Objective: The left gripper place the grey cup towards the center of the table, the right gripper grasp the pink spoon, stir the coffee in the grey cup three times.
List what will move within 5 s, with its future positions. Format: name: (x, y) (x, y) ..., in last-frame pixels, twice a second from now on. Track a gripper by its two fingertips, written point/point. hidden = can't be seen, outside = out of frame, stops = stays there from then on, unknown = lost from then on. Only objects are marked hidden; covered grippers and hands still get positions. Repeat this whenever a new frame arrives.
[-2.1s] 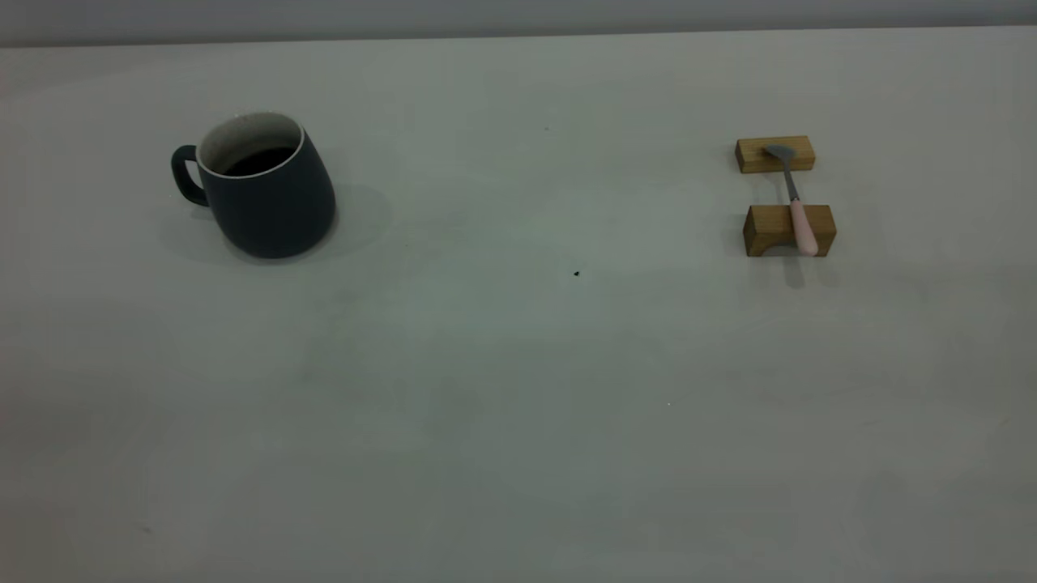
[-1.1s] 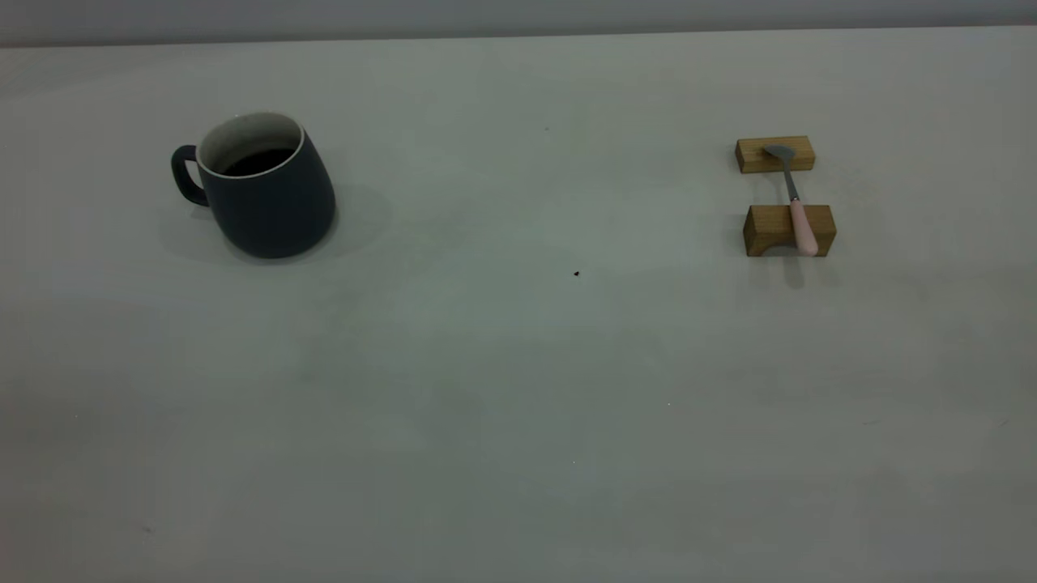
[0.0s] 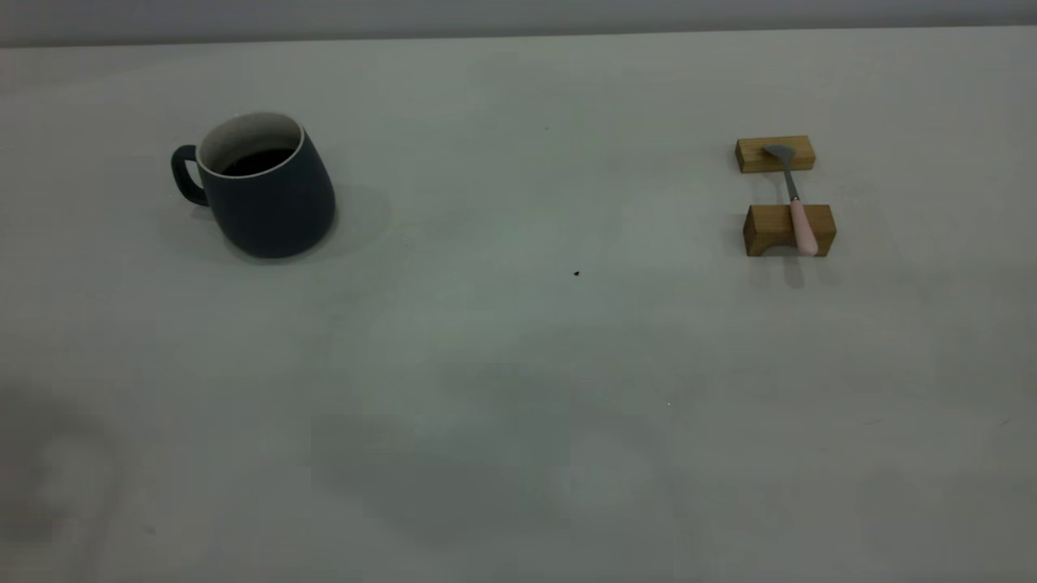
dark grey cup with coffee: (261, 185) (261, 185) (261, 185) (261, 185) (261, 186) (264, 190) (290, 198) (375, 201) (437, 210) (498, 219) (508, 225)
robot's left gripper: outside outside (79, 61)/(62, 119) (146, 100)/(117, 153) (183, 130)/(157, 178) (186, 149)/(176, 168) (217, 147)/(206, 165) (307, 148)/(296, 166) (384, 162)/(373, 181) (444, 169)/(433, 189) (444, 188)/(423, 220)

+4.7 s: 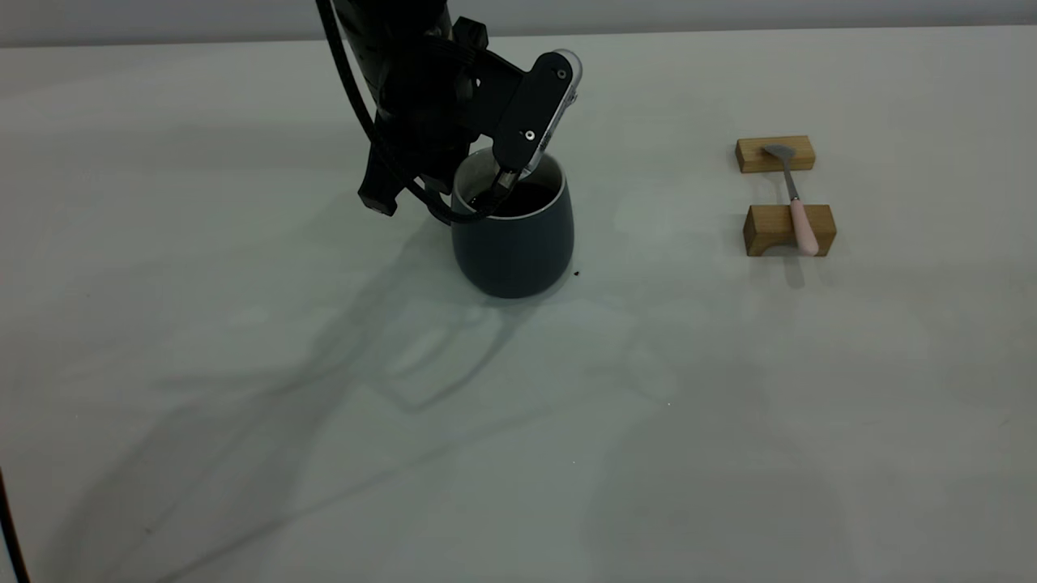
robot's left gripper: (454, 171)/(443, 191) (446, 187)/(413, 235) (413, 18)/(398, 88) outside outside outside outside outside stops

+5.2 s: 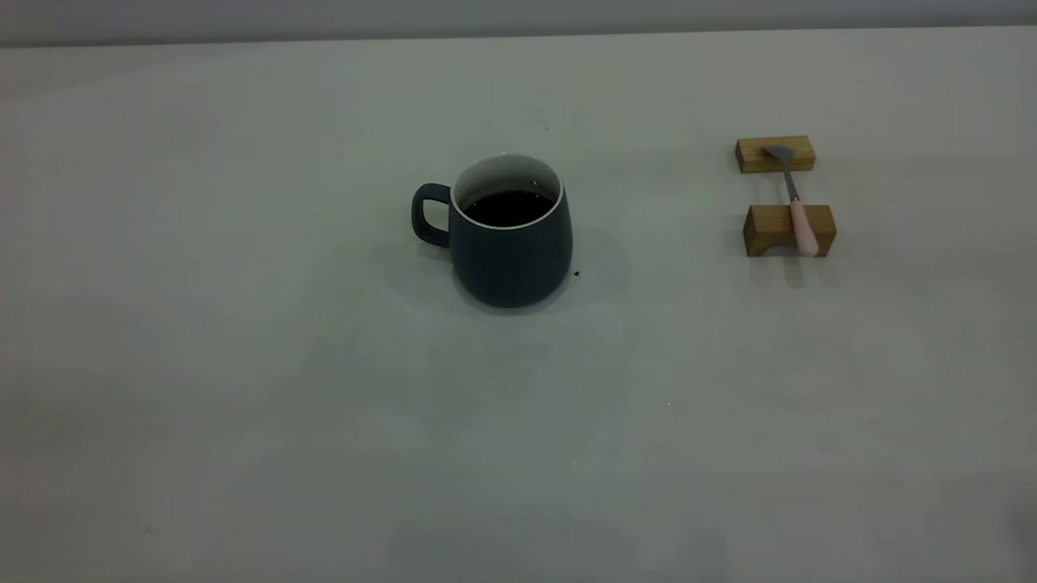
pink-handled spoon: (796, 202) (796, 202) (796, 202) (796, 202) hidden hidden (745, 19) (651, 28) (513, 41) (434, 96) (455, 158)
robot's right gripper: outside outside (831, 220)/(913, 211) (784, 241)/(854, 230) (781, 258)/(839, 245) (804, 239)/(819, 235) (812, 85)/(830, 84) outside/(549, 1) outside (361, 21)/(369, 38) (408, 108)/(415, 124)

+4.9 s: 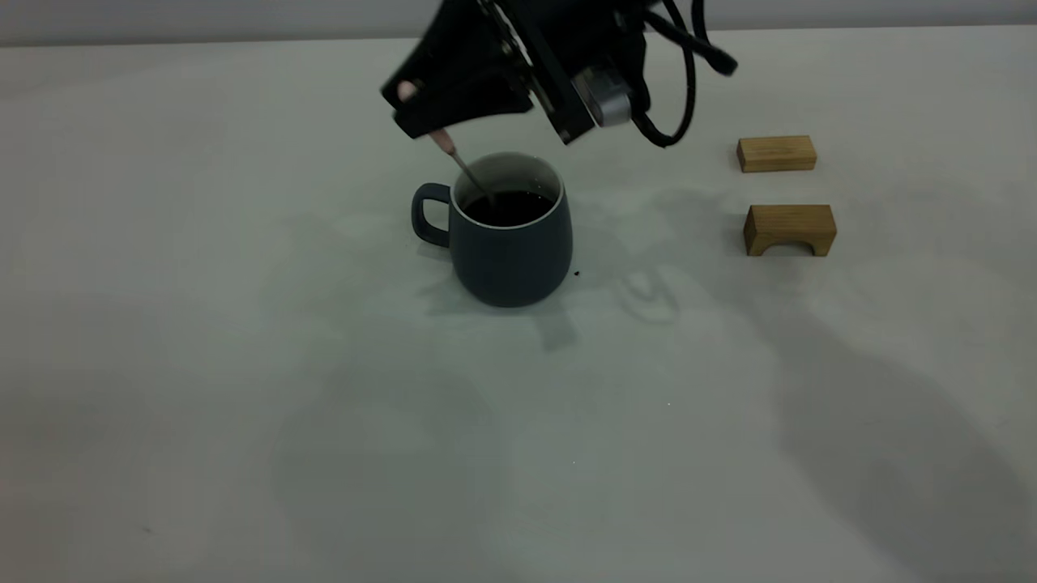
pink-handled spoon: (455, 157) (453, 166) (516, 178) (490, 163) (479, 172) (498, 168) (489, 197) (475, 207) stops
robot's right gripper: (396, 99)/(403, 115) (401, 107)/(406, 124) (486, 132)/(490, 145) (432, 98)/(435, 114) (480, 130)/(484, 143) (445, 97)/(449, 112) (473, 160)/(480, 175) (478, 141)/(527, 211) outside outside outside

